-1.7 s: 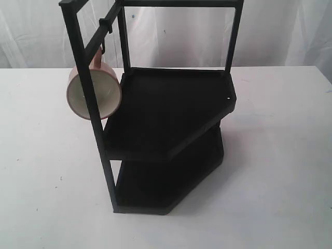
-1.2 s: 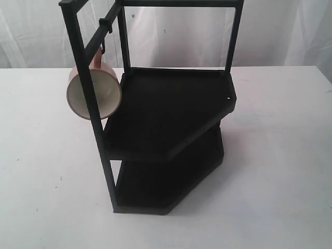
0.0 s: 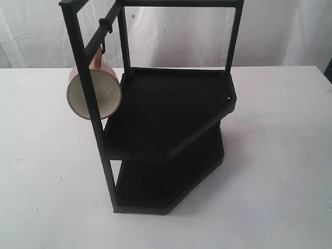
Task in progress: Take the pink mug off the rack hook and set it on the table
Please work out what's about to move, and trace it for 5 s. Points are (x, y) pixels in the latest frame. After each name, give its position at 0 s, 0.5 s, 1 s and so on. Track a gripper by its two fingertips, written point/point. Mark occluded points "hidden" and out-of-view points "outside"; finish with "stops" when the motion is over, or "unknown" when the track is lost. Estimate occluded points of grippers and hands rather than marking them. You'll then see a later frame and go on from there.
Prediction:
pink mug: (94, 90) (94, 90) (94, 90) (94, 90) (94, 90) (94, 90) (94, 90) (94, 90) (93, 89) (90, 87) (88, 85)
robot's left gripper: outside outside outside outside outside outside outside (21, 96)/(57, 101) (56, 93)/(91, 99) (59, 86)/(88, 90) (53, 74)/(83, 75)

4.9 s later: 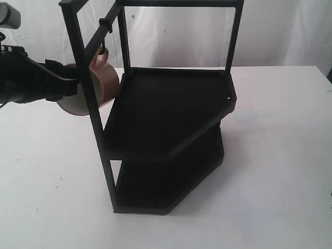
pink mug: (88, 86) (88, 82) (87, 79) (83, 74) (80, 69) (72, 67) (58, 89) (43, 115) (27, 152) (29, 179) (37, 190)
black tiered rack: (158, 114) (158, 114) (159, 114) (163, 115) (167, 116) stops
robot's left gripper: (51, 71)/(81, 72) (56, 79)/(85, 79) (67, 79)/(73, 78) (62, 72)/(68, 72) (59, 68)/(66, 68) (54, 62)/(61, 62) (42, 93)/(48, 93) (13, 108)/(19, 110) (4, 139)/(9, 141) (3, 165)/(8, 167) (21, 175)/(27, 178)

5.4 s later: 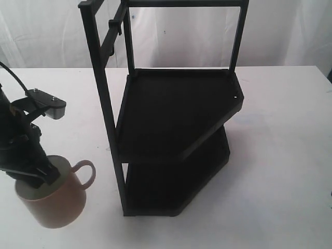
pink mug: (53, 191) (63, 189) (76, 156) (85, 153) (86, 154) (87, 158) stops
robot's left gripper: (34, 179)/(39, 182) (45, 178)/(50, 180) (59, 146)/(65, 149) (69, 144)/(75, 146) (70, 146)/(76, 148) (71, 150)/(76, 152) (71, 150)/(76, 152) (64, 148)/(87, 156) (62, 137)/(86, 144) (56, 124)/(82, 131) (48, 108)/(74, 116)

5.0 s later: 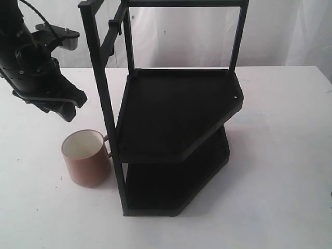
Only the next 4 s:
robot's left gripper: (48, 108)/(74, 116) (47, 98)/(49, 99) (33, 105)/(35, 105) (14, 153)/(16, 153) (14, 137)/(16, 138) outside/(1, 142) outside outside outside

